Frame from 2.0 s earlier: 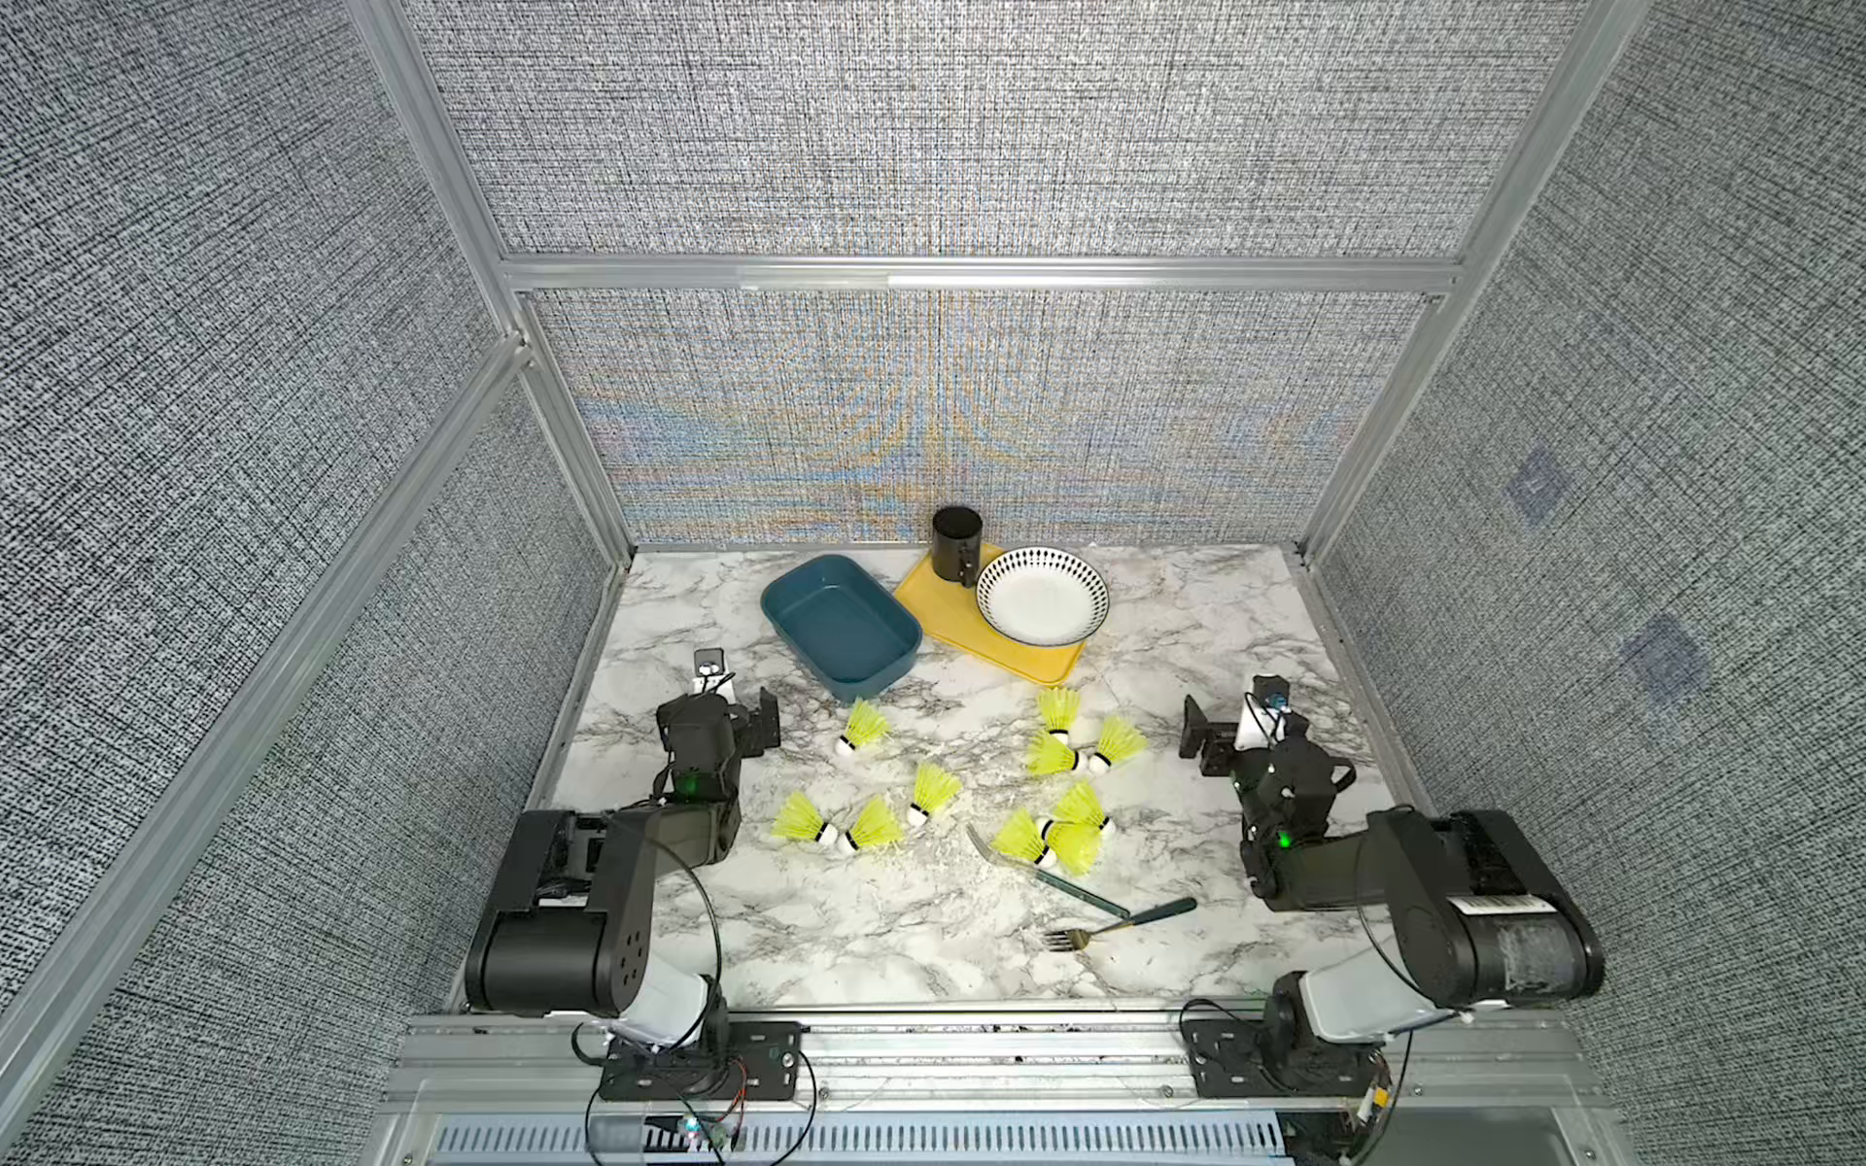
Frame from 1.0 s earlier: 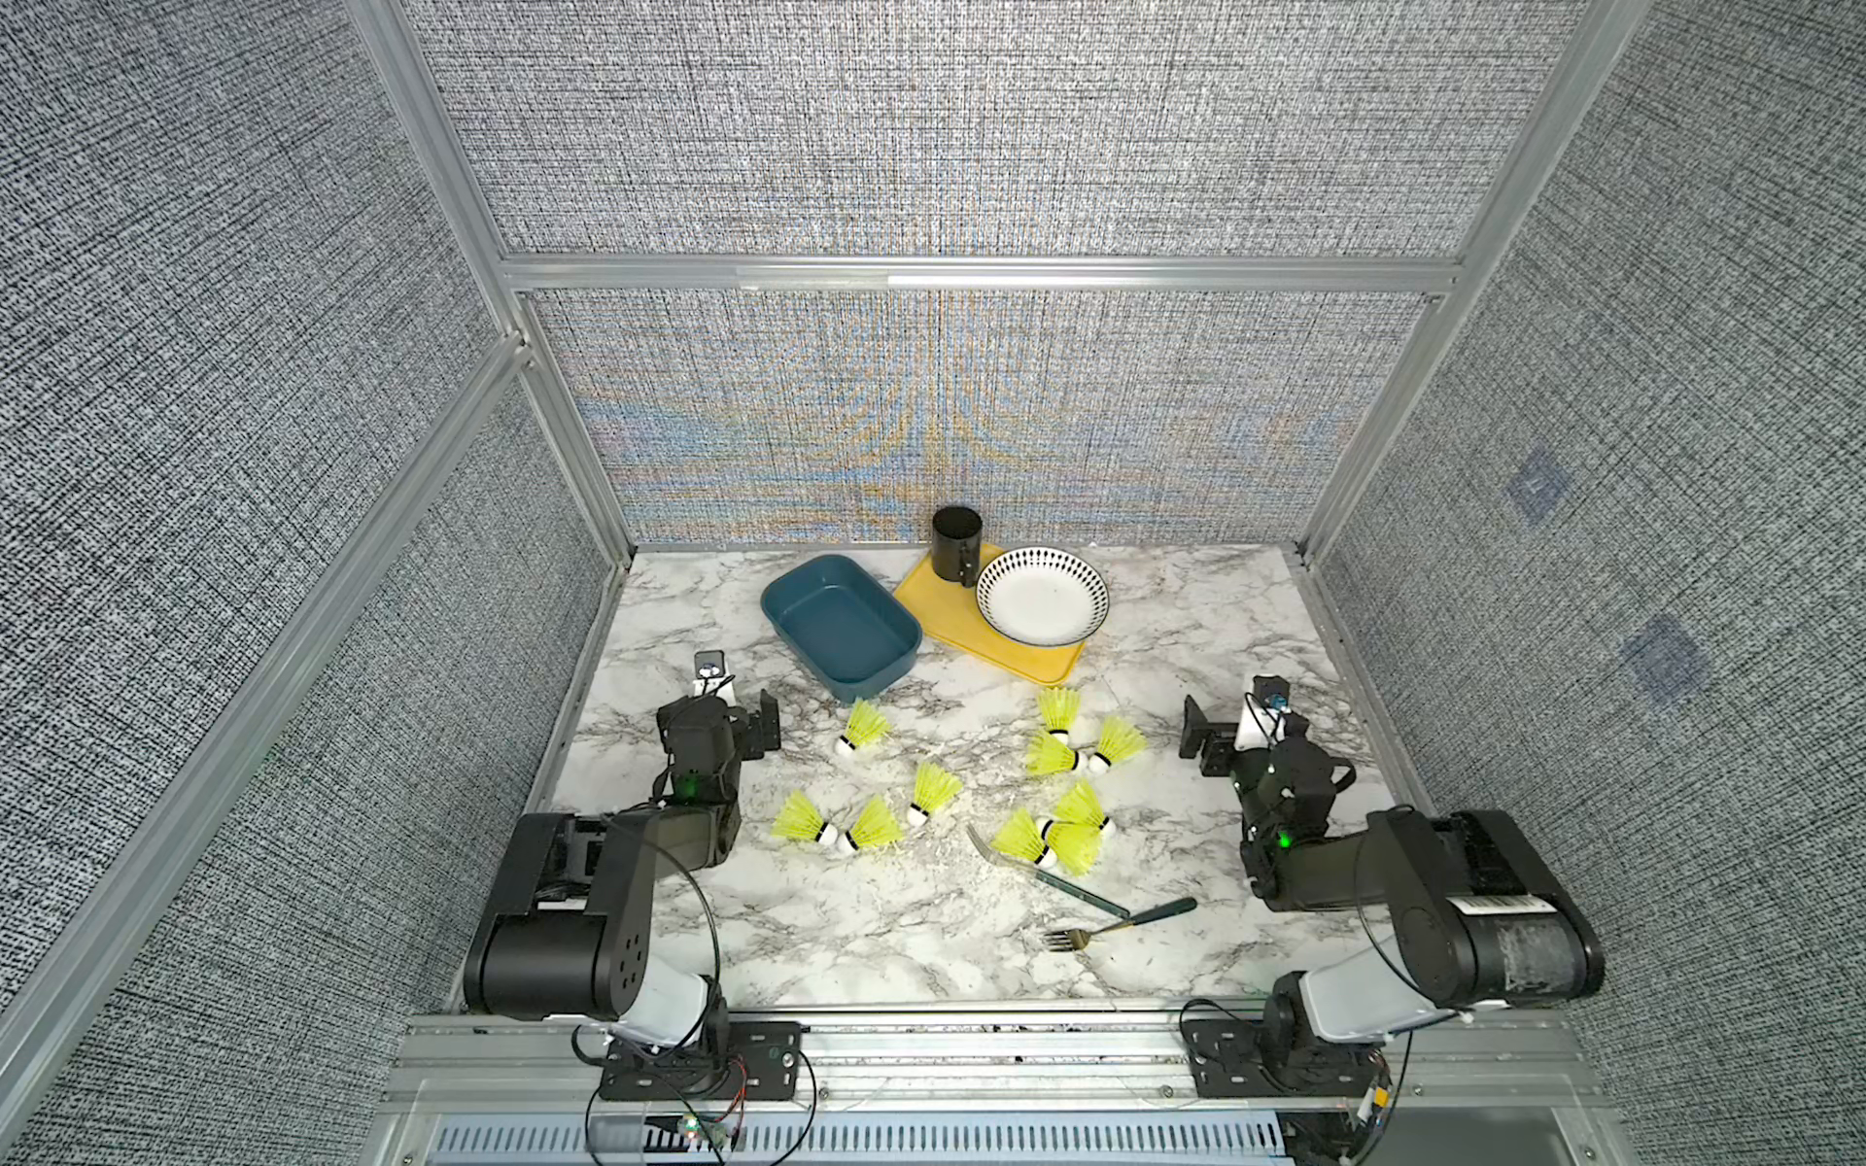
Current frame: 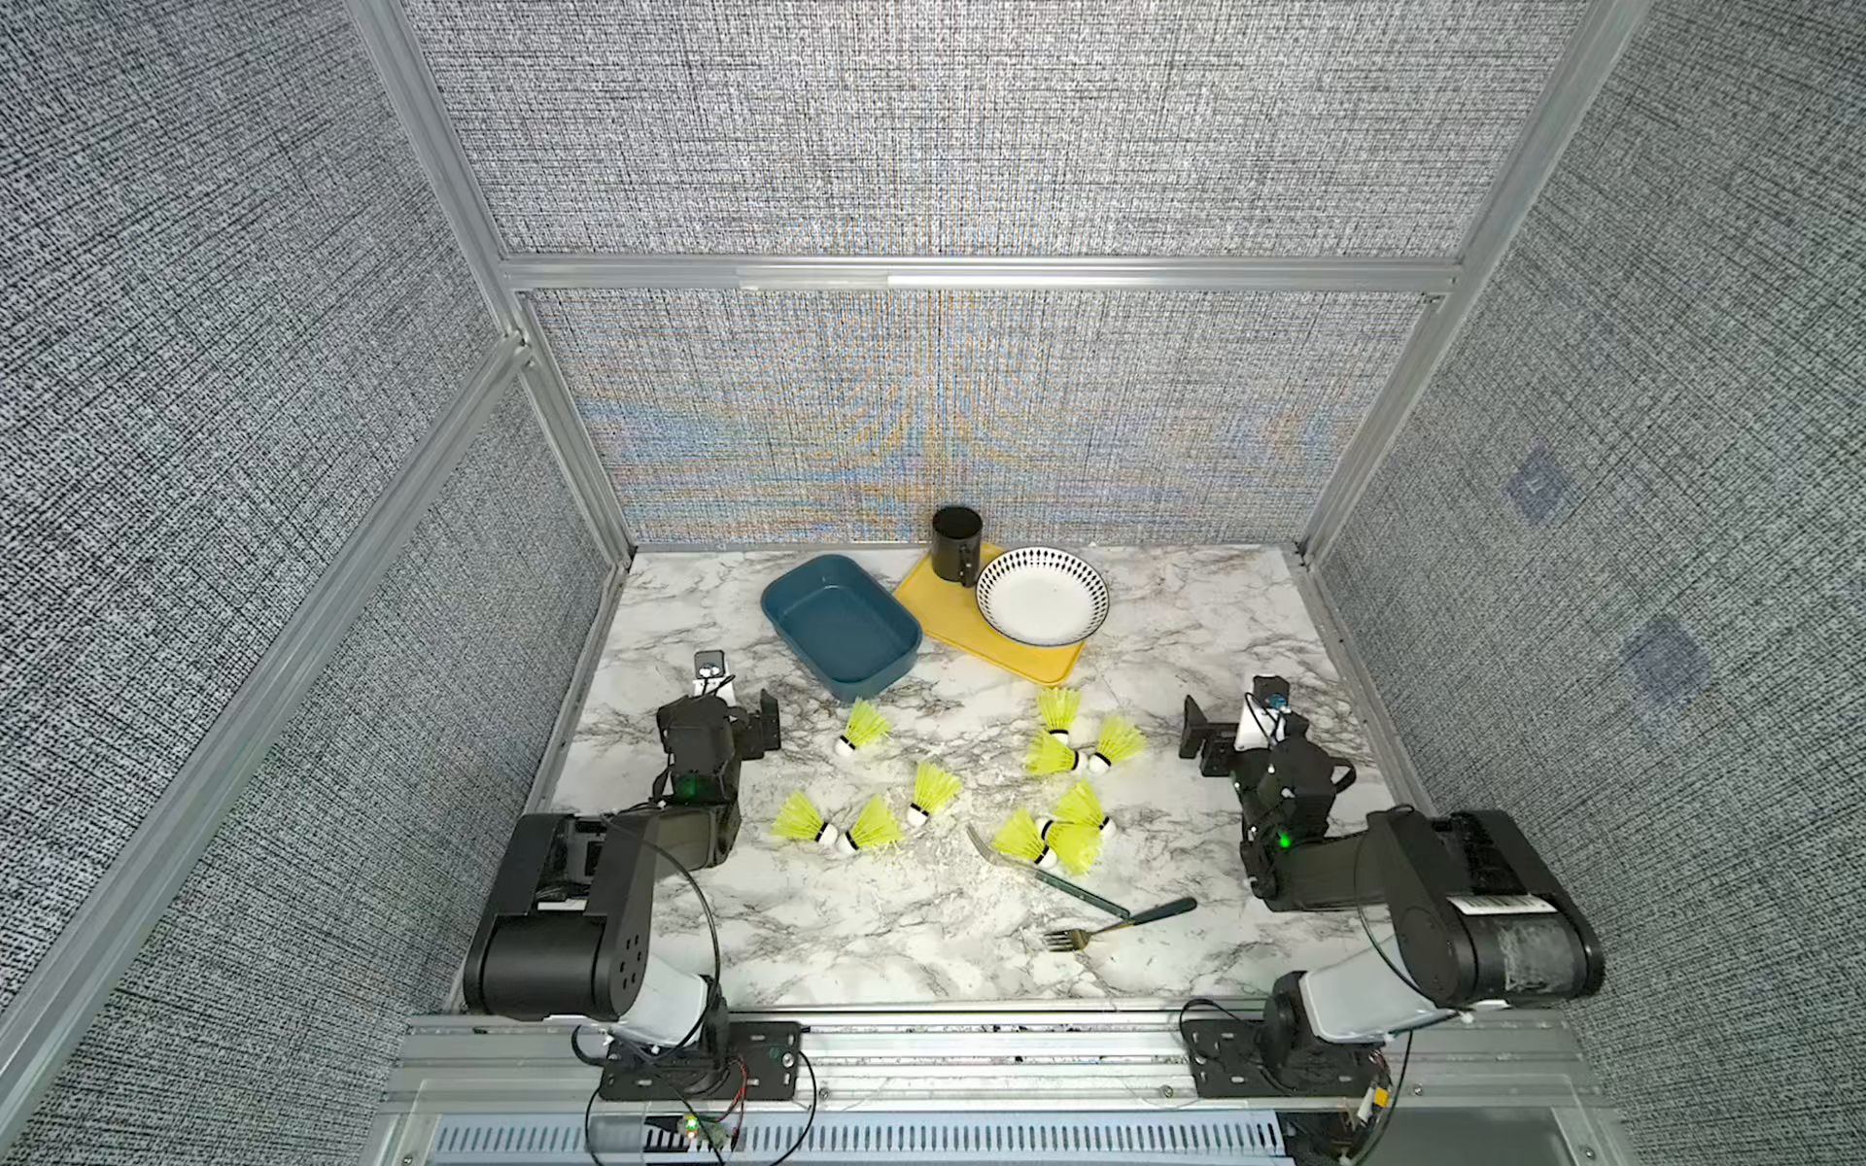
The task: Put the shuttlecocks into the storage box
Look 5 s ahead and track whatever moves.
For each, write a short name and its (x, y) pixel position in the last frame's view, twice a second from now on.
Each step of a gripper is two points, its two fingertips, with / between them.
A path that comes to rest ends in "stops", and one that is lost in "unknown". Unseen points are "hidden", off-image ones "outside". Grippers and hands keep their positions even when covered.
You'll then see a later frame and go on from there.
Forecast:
teal storage box: (840, 627) (840, 627) (840, 627) (840, 627) (840, 627) (843, 627) (857, 634) (887, 649) (920, 667) (953, 682) (957, 697)
robot's left gripper: (689, 700)/(761, 694) (693, 674)/(767, 672) (595, 608)/(666, 558) (695, 652)/(747, 609) (790, 638)/(818, 618) (799, 670)/(816, 659) (814, 670)/(818, 667) (837, 681)/(841, 679) (871, 695)/(875, 693) (904, 703)/(909, 702) (901, 723)/(905, 722)
robot's right gripper: (1190, 698)/(1262, 700) (1190, 698)/(1262, 700) (1190, 698)/(1262, 700) (1223, 510)/(1287, 533) (1120, 551)/(1177, 576) (1087, 552)/(1146, 571) (1082, 563)/(1143, 579) (1079, 572)/(1141, 586) (1079, 577)/(1141, 591) (1078, 592)/(1140, 605) (1076, 600)/(1138, 613)

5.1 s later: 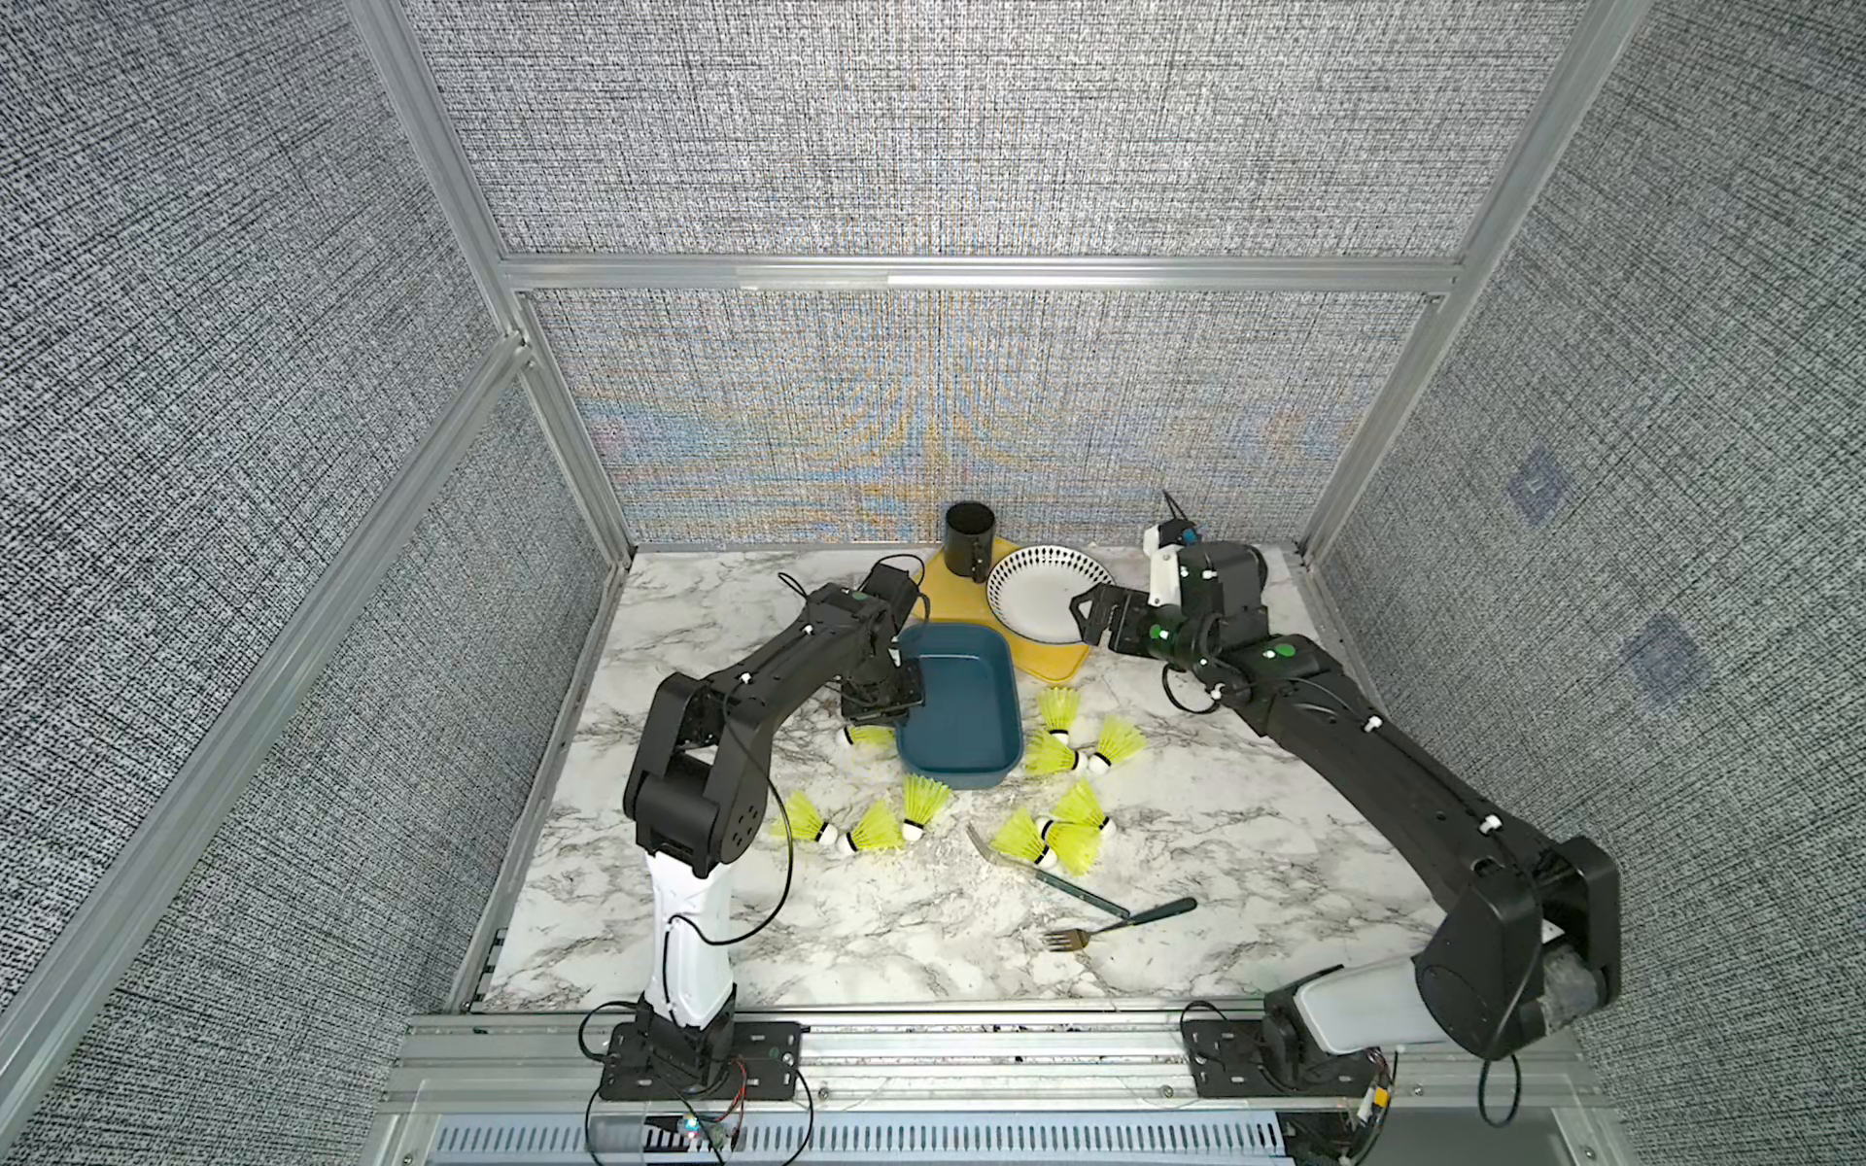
yellow shuttlecock: (805, 822) (805, 822) (805, 822) (805, 822) (805, 822) (800, 827) (789, 829) (810, 778) (848, 735) hidden hidden
robot's left gripper: (899, 723)/(907, 722) (874, 702)/(908, 696) (823, 762)/(852, 754) (760, 808)/(790, 803) (773, 805)/(802, 801) (782, 810)/(799, 808) (790, 804)/(792, 804) (800, 743)/(802, 742) (871, 686)/(872, 684) (917, 666)/(917, 665) (923, 675)/(923, 674)
robot's right gripper: (1073, 602)/(1135, 614) (1063, 627)/(1126, 633) (1008, 695)/(1068, 679) (978, 745)/(1028, 724) (947, 777)/(982, 763) (942, 778)/(976, 769) (941, 774)/(976, 764) (955, 744)/(996, 733) (1007, 695)/(1052, 700) (1040, 669)/(1081, 690) (1040, 667)/(1075, 695)

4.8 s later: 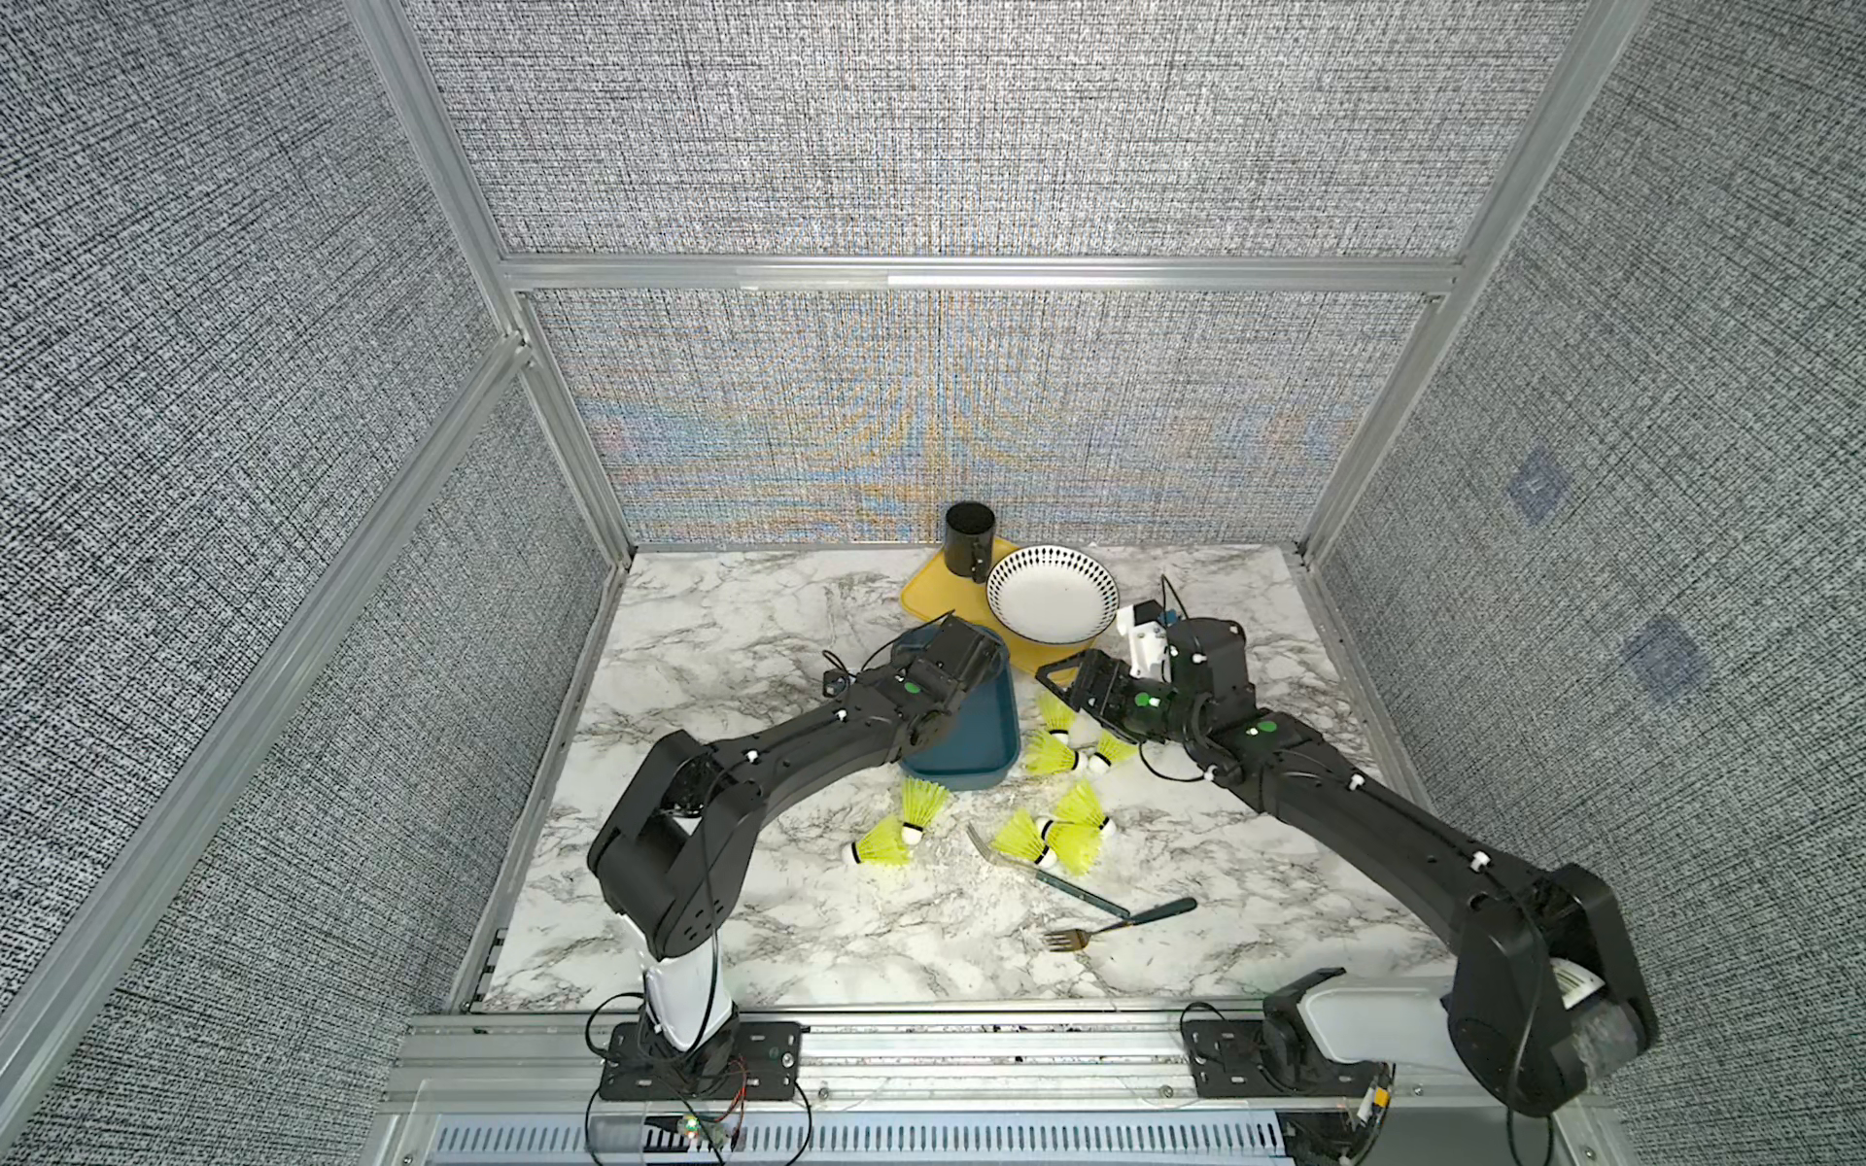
robot's left gripper: (920, 673)/(920, 672) (923, 669)/(923, 667) (927, 666)/(927, 665) (928, 682)/(929, 650) (929, 695)/(931, 633) (928, 697)/(930, 630) (921, 692)/(920, 619) (860, 728)/(894, 654) (831, 823)/(889, 786) (792, 929)/(850, 893) (780, 939)/(843, 907)
robot's right gripper: (1038, 673)/(1075, 698) (1044, 644)/(1077, 674) (1049, 637)/(1080, 668) (1052, 639)/(1085, 670) (1058, 642)/(1092, 672) (1063, 644)/(1099, 673) (1055, 664)/(1098, 680) (979, 747)/(1019, 740) (931, 795)/(964, 789) (882, 831)/(908, 825) (868, 834)/(889, 831)

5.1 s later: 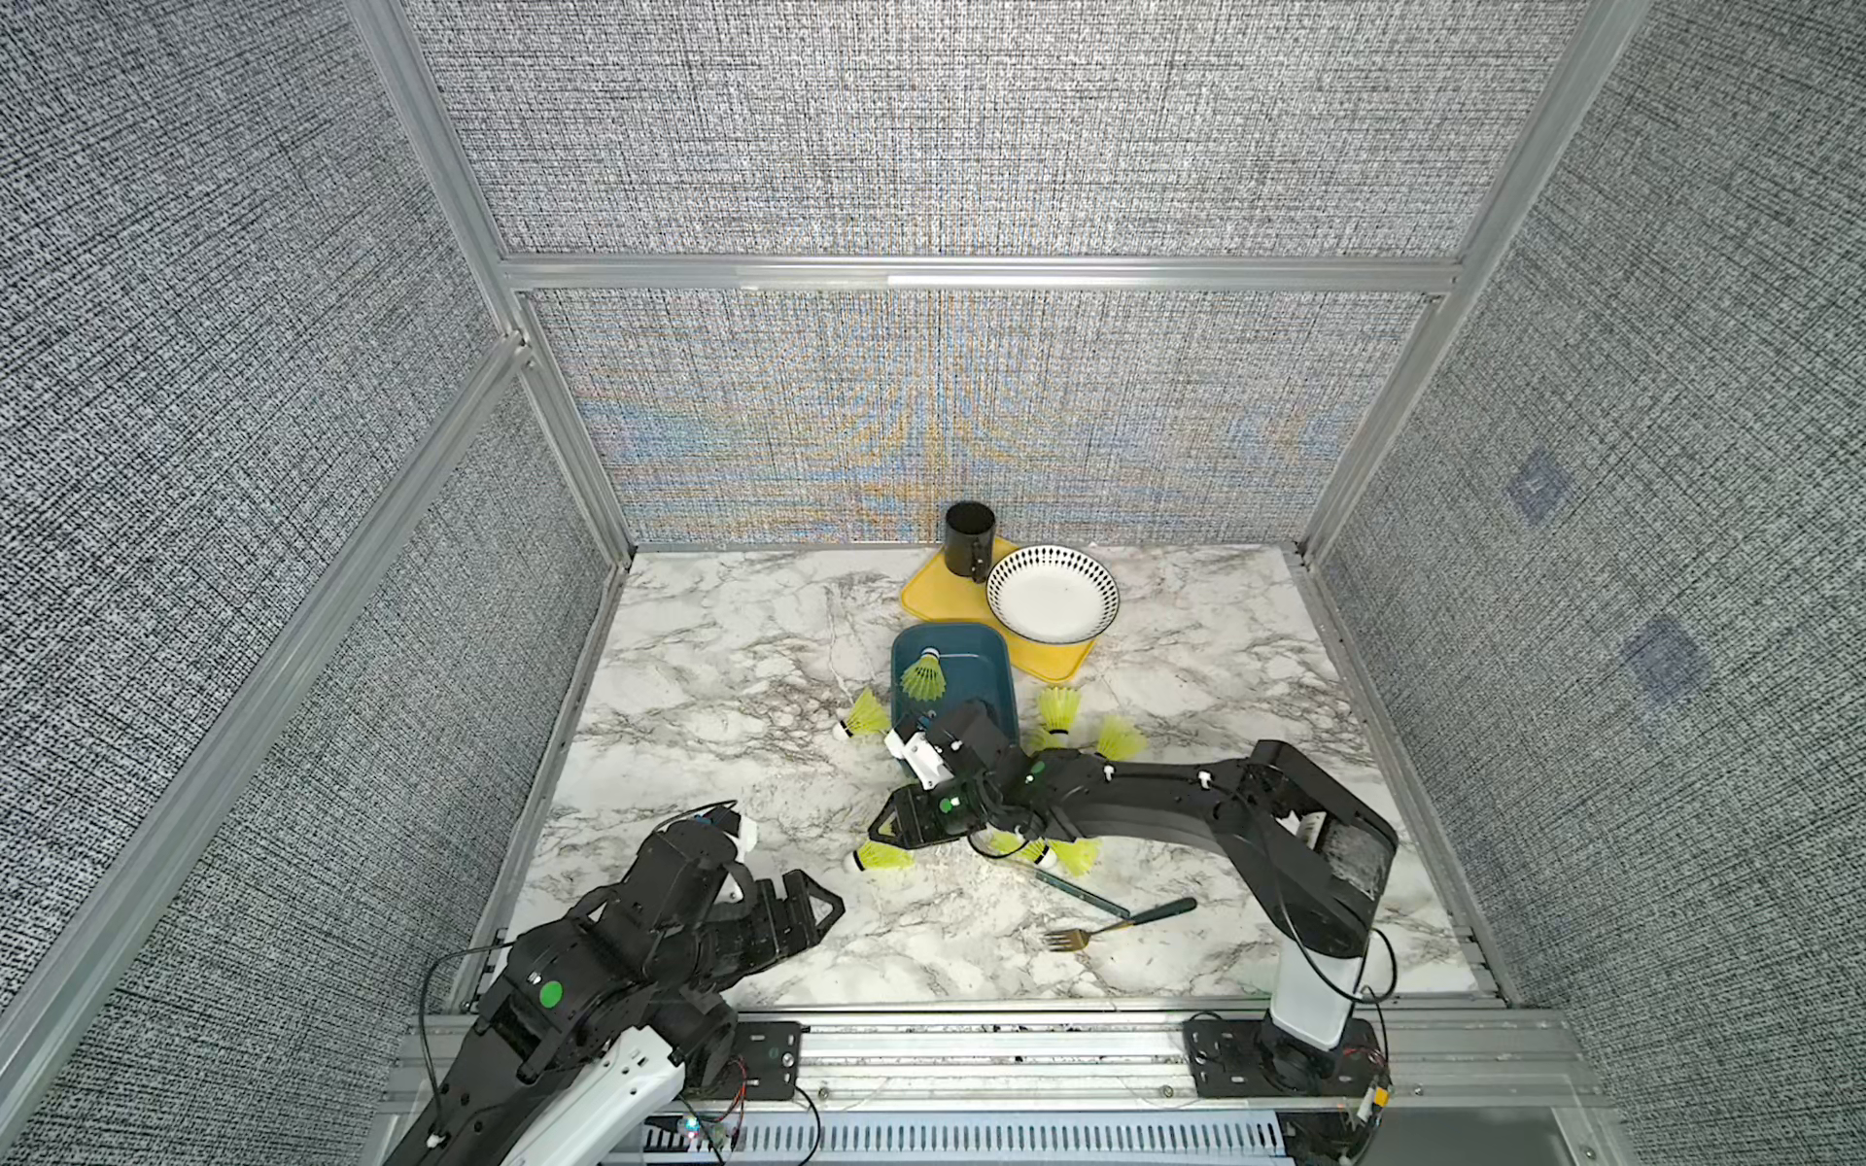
yellow shuttlecock: (881, 848) (881, 851) (881, 845) (869, 807) hidden hidden hidden hidden hidden hidden (959, 670)
robot's left gripper: (780, 939)/(843, 907) (781, 940)/(843, 908) (781, 936)/(844, 905) (793, 902)/(851, 870) (845, 828)/(900, 794) (849, 767)/(901, 728) (846, 761)/(897, 720) (852, 756)/(903, 717) (848, 749)/(903, 710) (841, 686)/(881, 635) (854, 689)/(892, 639)
robot's right gripper: (869, 834)/(890, 831) (875, 838)/(888, 835) (877, 842)/(878, 842) (873, 792)/(875, 791) (942, 697)/(944, 696) (958, 649)/(961, 648) stops

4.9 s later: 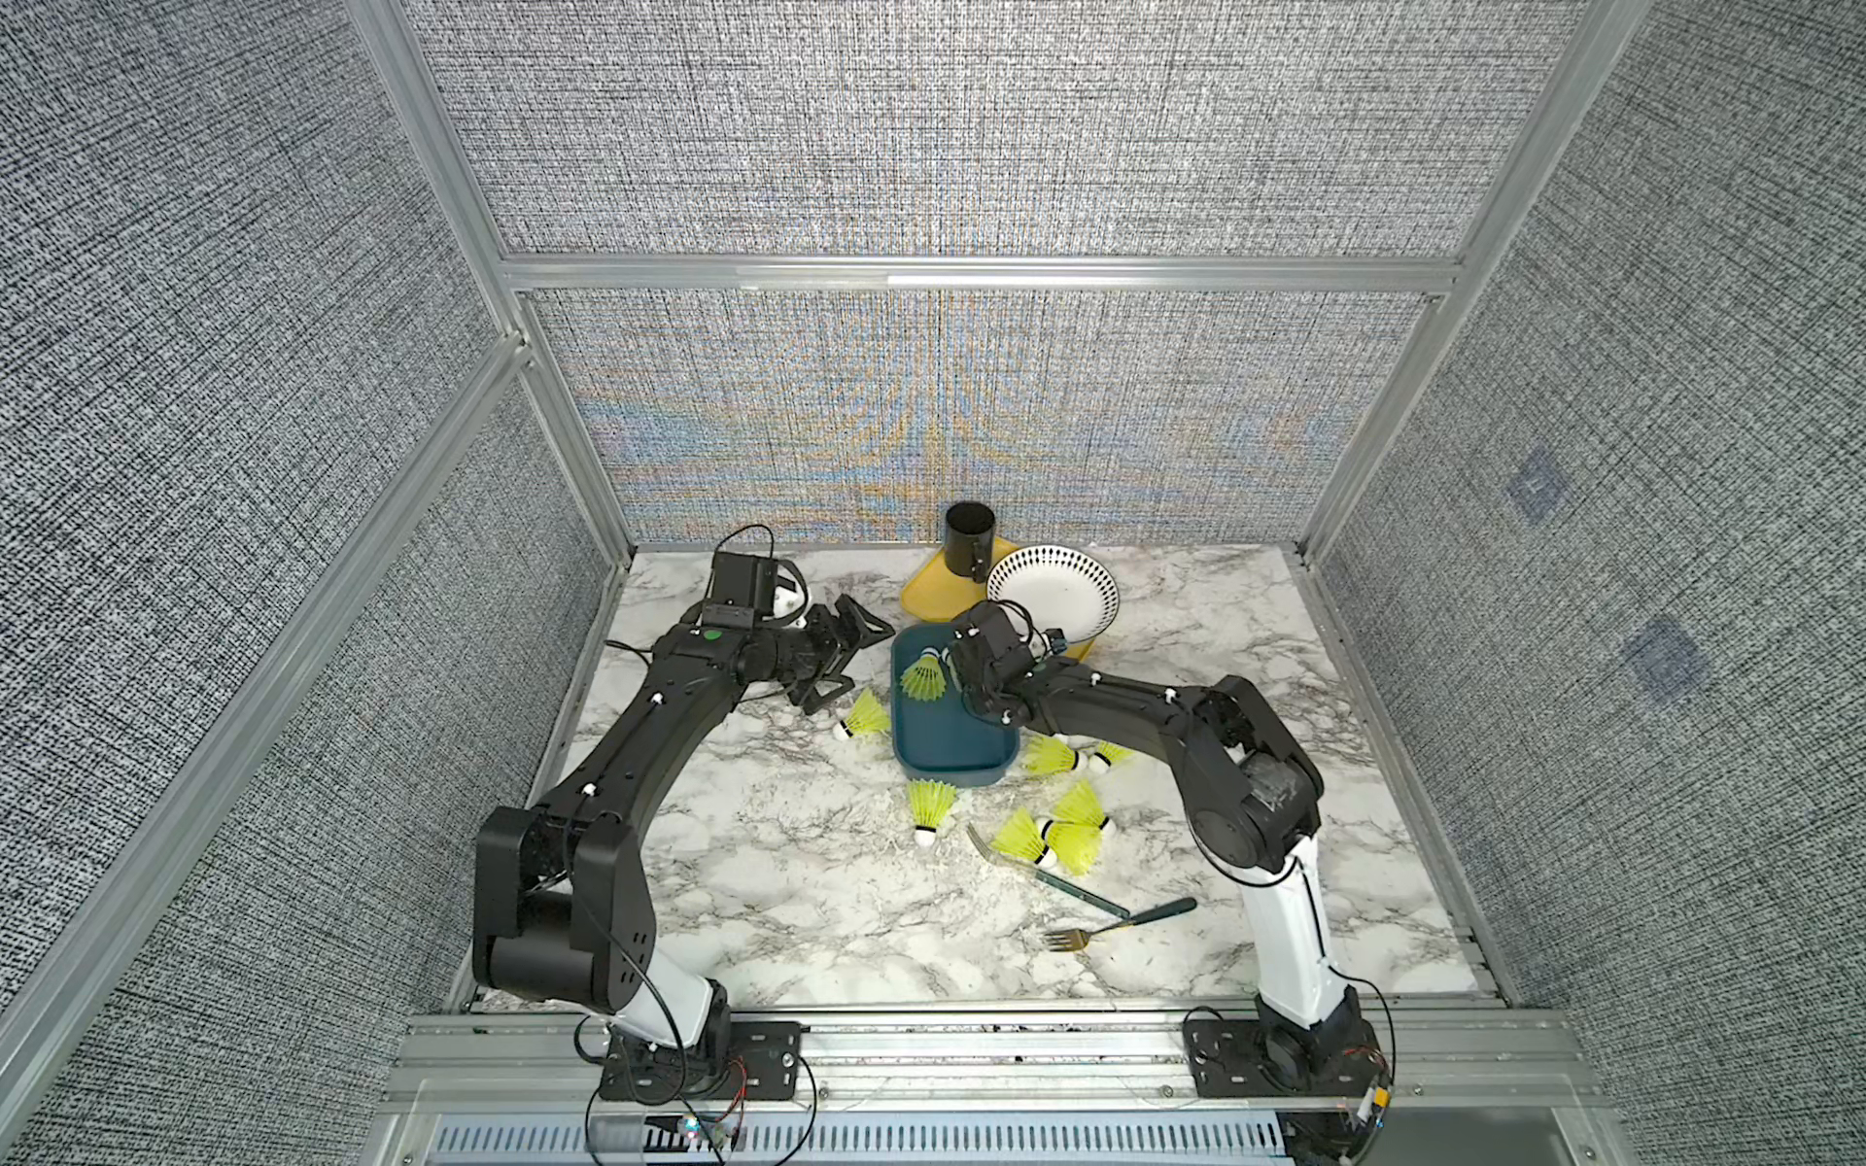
robot's left gripper: (855, 681)/(892, 632) (854, 700)/(893, 651) (855, 709)/(897, 661) (866, 722)/(910, 678) (953, 771)/(992, 753) (1001, 822)/(1044, 817) (1009, 827)/(1044, 827) (1005, 815)/(1043, 819) (1012, 820)/(1041, 825) (1024, 834)/(1025, 834) (1024, 829)/(1025, 829)
robot's right gripper: (968, 655)/(968, 657) (950, 625)/(962, 662) (955, 616)/(973, 667) (1004, 592)/(1036, 639) (1052, 669)/(1103, 692) (1095, 753)/(1158, 773) (1105, 800)/(1167, 823) stops

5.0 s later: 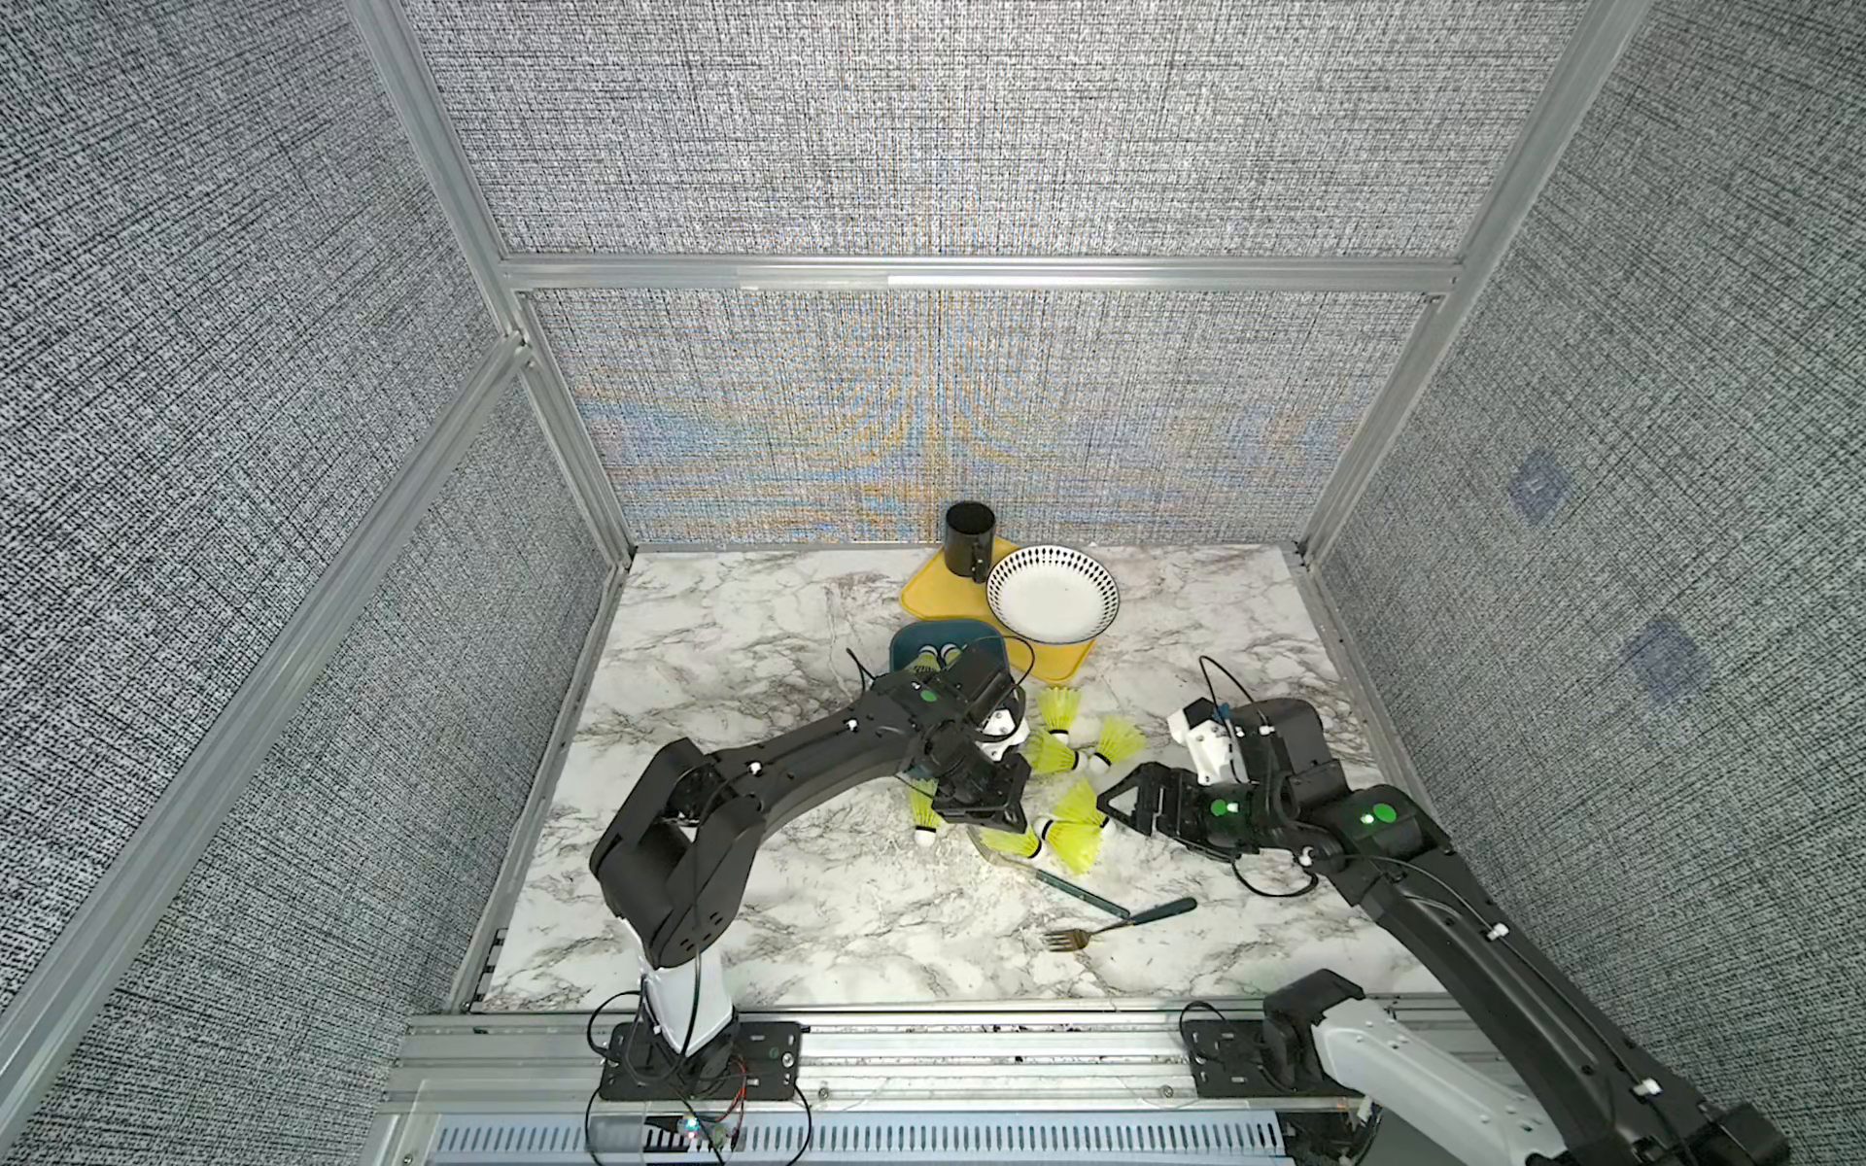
yellow shuttlecock: (1023, 834) (1018, 793) (968, 755) hidden hidden hidden hidden hidden hidden hidden hidden
robot's left gripper: (1024, 829)/(1025, 829) (1025, 782)/(1027, 782) (973, 737)/(974, 735) (932, 688)/(933, 687) (928, 694)/(929, 692) (929, 685)/(929, 683) (932, 680)/(932, 679) (934, 673)/(934, 671) (930, 666)/(930, 661) (932, 690)/(935, 641) (935, 698)/(939, 631)
robot's right gripper: (1099, 802)/(1155, 823) (1090, 753)/(1140, 768) (1078, 723)/(1126, 732) (1066, 712)/(1113, 718) (1056, 699)/(1101, 710) (1032, 652)/(1076, 674) stops

